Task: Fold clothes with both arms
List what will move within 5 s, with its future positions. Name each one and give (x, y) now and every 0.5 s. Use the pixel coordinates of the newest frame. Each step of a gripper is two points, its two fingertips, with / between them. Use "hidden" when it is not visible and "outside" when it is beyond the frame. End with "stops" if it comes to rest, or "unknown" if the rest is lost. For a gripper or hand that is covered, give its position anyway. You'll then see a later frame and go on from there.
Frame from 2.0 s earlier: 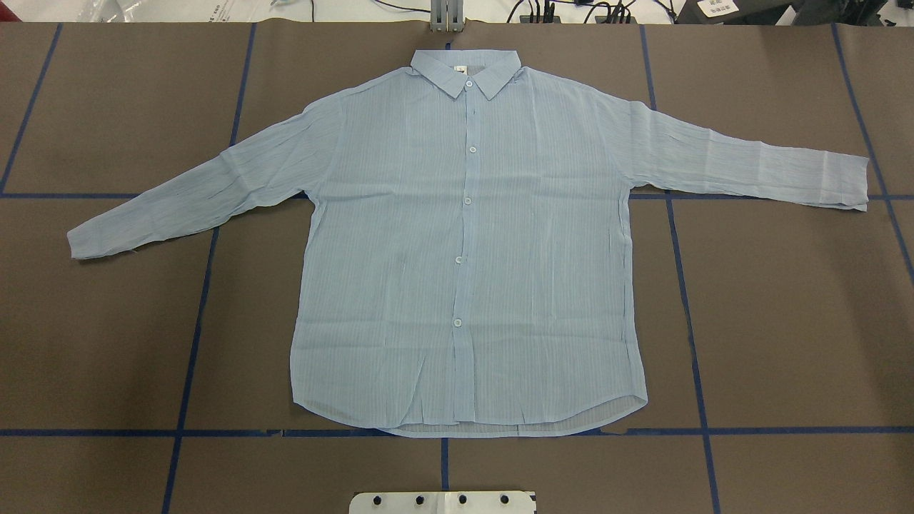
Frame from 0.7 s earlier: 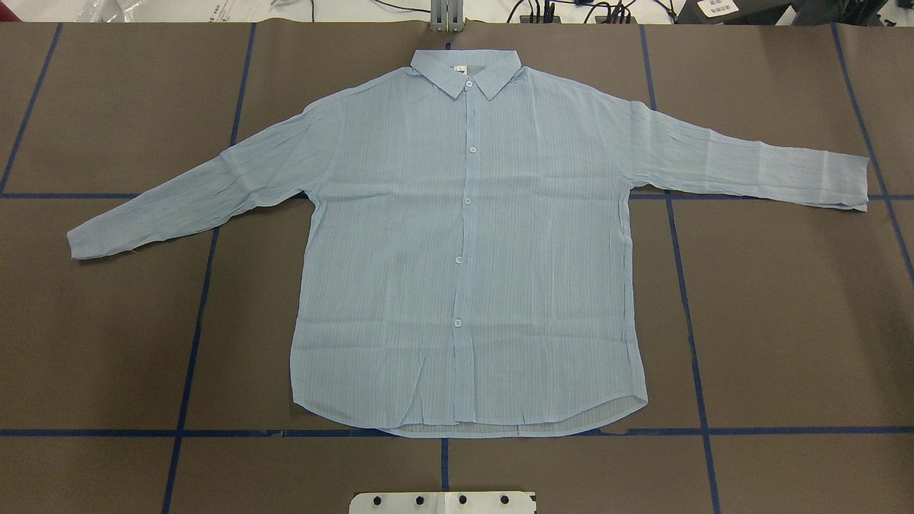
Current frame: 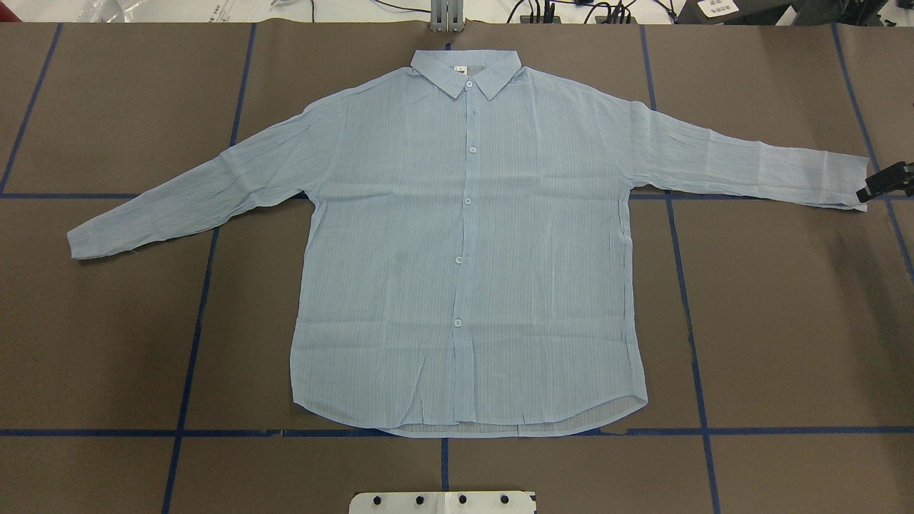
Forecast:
robot's right gripper: (863, 198)/(907, 192) (851, 205)/(891, 199) (851, 198)/(886, 192) (852, 199)/(884, 193) (849, 203)/(880, 197) (850, 205)/(878, 200) (856, 206)/(871, 203) (855, 199)/(864, 197) (852, 180)/(853, 180) (821, 152)/(821, 152) (737, 105)/(737, 105)

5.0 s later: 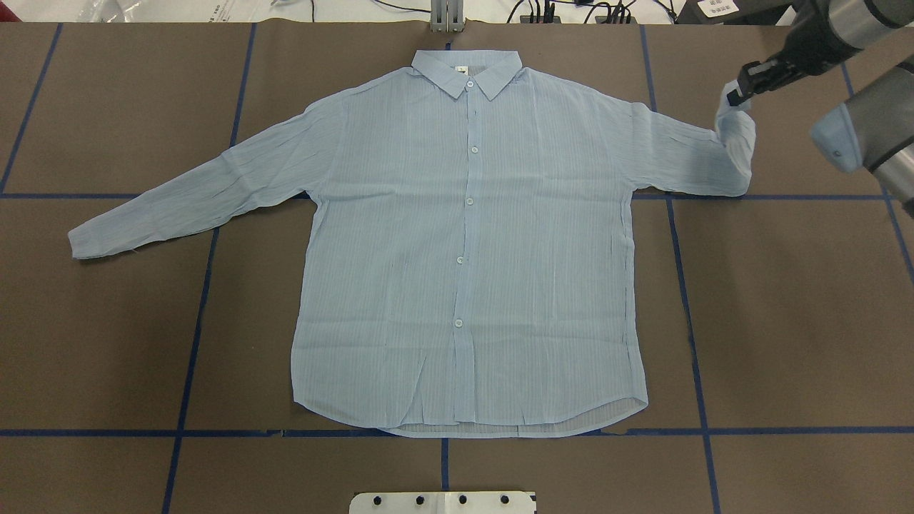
robot's left gripper: outside outside outside outside outside outside outside outside (14, 268)/(63, 247) (33, 270)/(77, 252) (52, 257)/(90, 242)
robot's right gripper: (732, 102)/(732, 102) (571, 57)/(572, 57) (489, 60)/(490, 60) (444, 97)/(445, 96) (407, 121)/(411, 120) (367, 140)/(412, 128) (399, 127)/(453, 120) (503, 123)/(559, 118) (612, 127)/(668, 114) (636, 132)/(692, 122) (637, 135)/(693, 125)

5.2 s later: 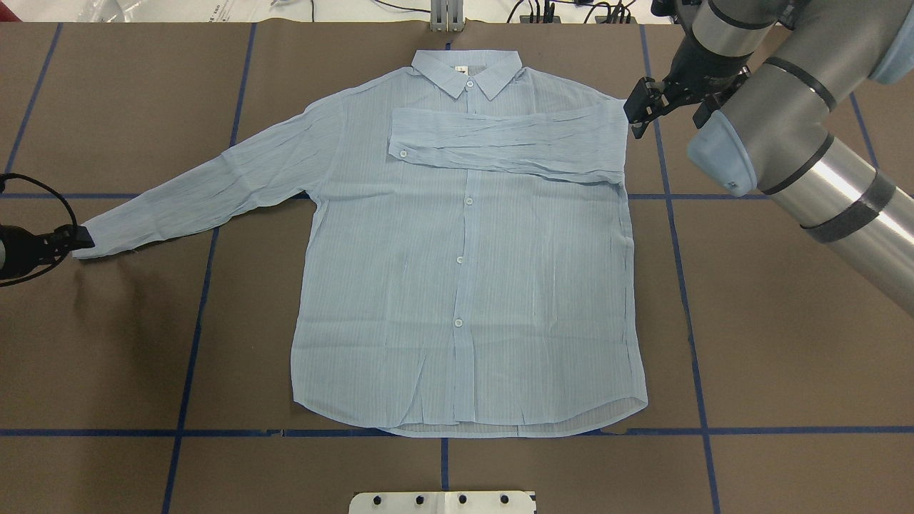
light blue button-up shirt: (441, 244) (441, 244) (441, 244) (441, 244) (441, 244) (441, 244) (442, 244) (443, 244) (446, 244) (452, 244) (461, 245)
robot's left gripper: (53, 257)/(90, 243) (60, 257)/(93, 245) (65, 256)/(92, 247) (70, 255)/(91, 247) (69, 256)/(91, 248) (68, 257)/(90, 249) (81, 252)/(83, 252) (97, 244)/(98, 244) (134, 190)/(135, 190) (215, 116)/(215, 116) (313, 55)/(314, 55)
robot's right gripper: (637, 135)/(693, 125) (636, 136)/(692, 126) (637, 135)/(693, 126) (637, 134)/(693, 124) (638, 133)/(694, 124) (637, 133)/(694, 124) (639, 134)/(695, 124) (643, 136)/(699, 126) (657, 147)/(714, 138) (677, 154)/(734, 145) (689, 152)/(747, 144)

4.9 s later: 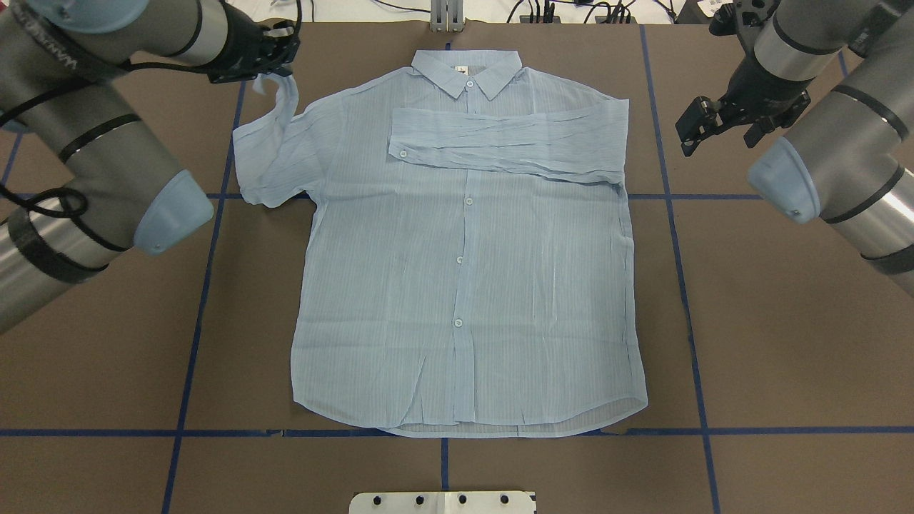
robot's left gripper: (287, 68)/(287, 68) (396, 40)/(396, 40) (465, 68)/(465, 68) (496, 97)/(496, 97) (511, 140)/(511, 140) (522, 171)/(522, 171) (529, 169)/(529, 168) (557, 187)/(575, 179) (522, 197)/(572, 178) (474, 210)/(526, 192) (379, 231)/(437, 220)
robot's right gripper: (686, 152)/(744, 144) (698, 154)/(756, 147) (705, 157)/(763, 150) (709, 160)/(767, 153) (713, 163)/(771, 157) (715, 166)/(773, 159) (716, 166)/(774, 159) (714, 163)/(772, 156) (711, 161)/(769, 154) (713, 190)/(772, 187) (694, 278)/(745, 280)

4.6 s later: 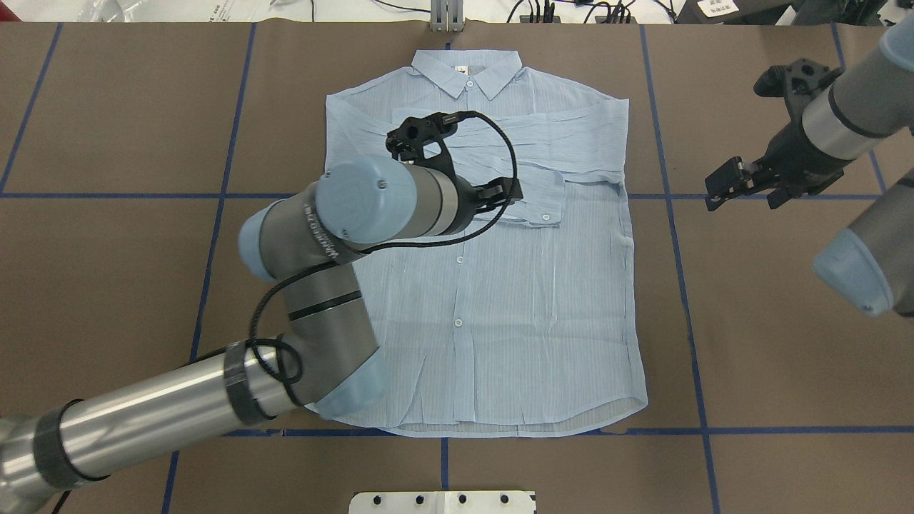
robot's left gripper: (454, 214)/(507, 198) (369, 234)/(427, 224) (360, 235)/(418, 226) (351, 237)/(409, 228) (346, 239)/(404, 229) stops
robot's right gripper: (709, 207)/(766, 205) (690, 295)/(741, 297) (650, 360)/(702, 363) (627, 387)/(681, 390) (615, 390)/(663, 393) (621, 395)/(666, 397) (629, 398)/(662, 400) (629, 402)/(660, 404) stops

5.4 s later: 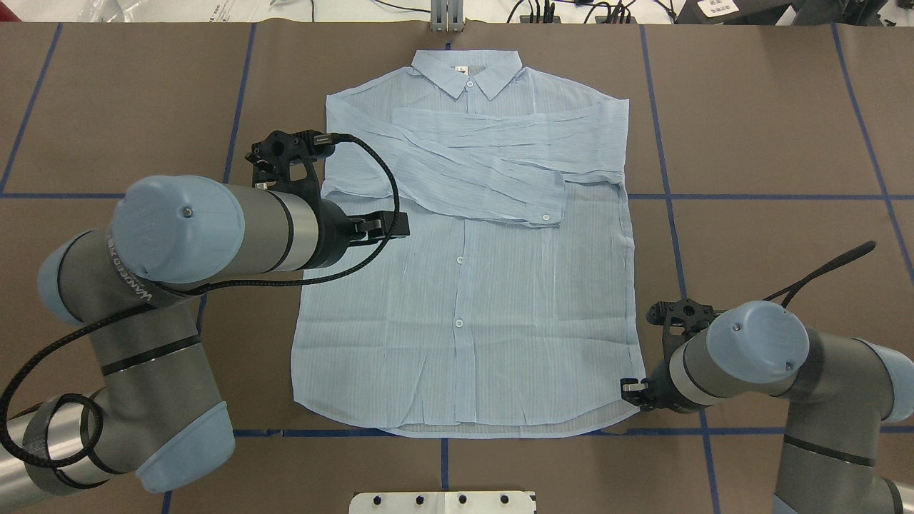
robot's left gripper: (342, 239)/(400, 229) (304, 260)/(360, 249) (265, 345)/(316, 325) (275, 396)/(325, 376) (282, 402)/(323, 387) (283, 402)/(317, 389) (287, 400)/(311, 391) (291, 399)/(309, 392) (297, 397)/(303, 394) (301, 393)/(301, 393) (285, 399)/(285, 399)
robot's right gripper: (643, 403)/(643, 403) (639, 393)/(639, 393) (636, 388)/(636, 388) (635, 385)/(635, 385) (636, 384)/(636, 384) (637, 383)/(637, 383) (638, 382)/(638, 382) (639, 381)/(639, 381) (638, 380)/(639, 380) (639, 377)/(639, 377) (646, 366)/(646, 366)

